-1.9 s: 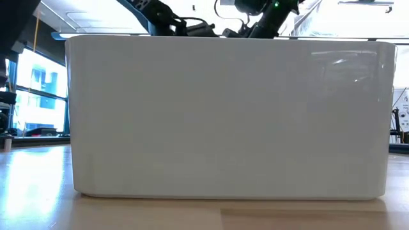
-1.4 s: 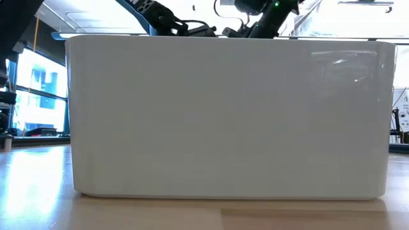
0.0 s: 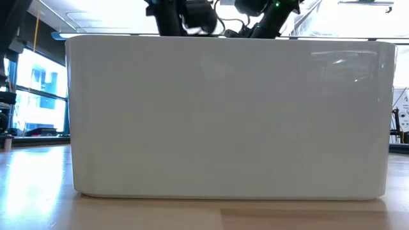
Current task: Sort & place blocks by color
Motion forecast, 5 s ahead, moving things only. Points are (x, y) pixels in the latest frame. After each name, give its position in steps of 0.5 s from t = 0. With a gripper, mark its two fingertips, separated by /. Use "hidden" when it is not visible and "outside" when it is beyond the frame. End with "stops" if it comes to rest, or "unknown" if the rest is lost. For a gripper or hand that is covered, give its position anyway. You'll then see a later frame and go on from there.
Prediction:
left gripper: (187, 102)/(181, 103) (165, 69)/(161, 70) (130, 32)/(127, 33) (92, 9)/(88, 9) outside outside outside outside outside outside outside
right gripper: (228, 96)/(233, 98) (231, 96)/(236, 98) (232, 96)/(237, 98) (233, 95)/(238, 97) (234, 95)/(239, 96) (234, 94)/(239, 96) (235, 93)/(240, 95) (233, 91)/(238, 93) (230, 85)/(235, 87) (227, 78)/(232, 80) (227, 77)/(232, 79)

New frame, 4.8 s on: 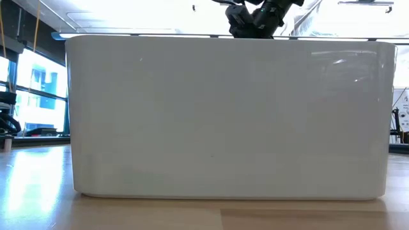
left gripper: outside outside outside outside outside (152, 82)/(138, 84) (170, 91)/(157, 94) (182, 93)/(169, 97) (188, 106)/(175, 109) (193, 119)/(181, 121) (195, 121)/(186, 123)
right gripper: (227, 77)/(232, 79) (227, 78)/(232, 79) (226, 78)/(231, 80) (224, 78)/(229, 80) (221, 77)/(226, 79) (219, 77)/(224, 79) (217, 79)/(222, 80) stops

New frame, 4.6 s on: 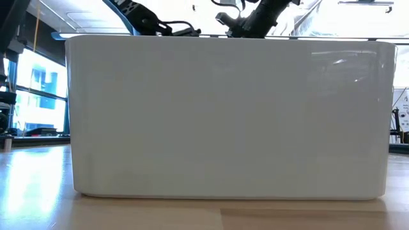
left gripper: (194, 121)/(182, 123) (195, 121)/(187, 123) (192, 118)/(187, 119) (186, 103)/(181, 104) (175, 65)/(171, 69) (151, 25)/(150, 35) (126, 24)/(124, 36) (110, 30)/(107, 45) (97, 41)/(91, 63) (92, 65)/(78, 91) (91, 72)/(77, 96)
right gripper: (217, 82)/(222, 84) (217, 82)/(222, 84) (217, 82)/(222, 84) (217, 82)/(222, 84) (217, 82)/(222, 84) (217, 82)/(222, 84) (217, 82)/(222, 84) (217, 83)/(222, 84) (216, 83)/(224, 86) (214, 74)/(228, 80) (226, 33)/(238, 39)

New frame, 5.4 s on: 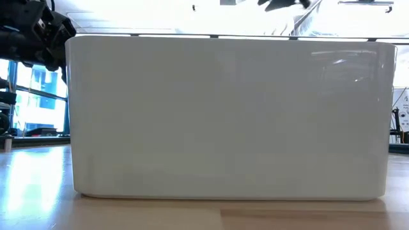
right gripper: (258, 4)/(265, 11) (288, 16)/(291, 26) (311, 34)/(314, 43) (317, 45)/(321, 56) (326, 48)/(331, 66) (335, 53)/(340, 74) stops

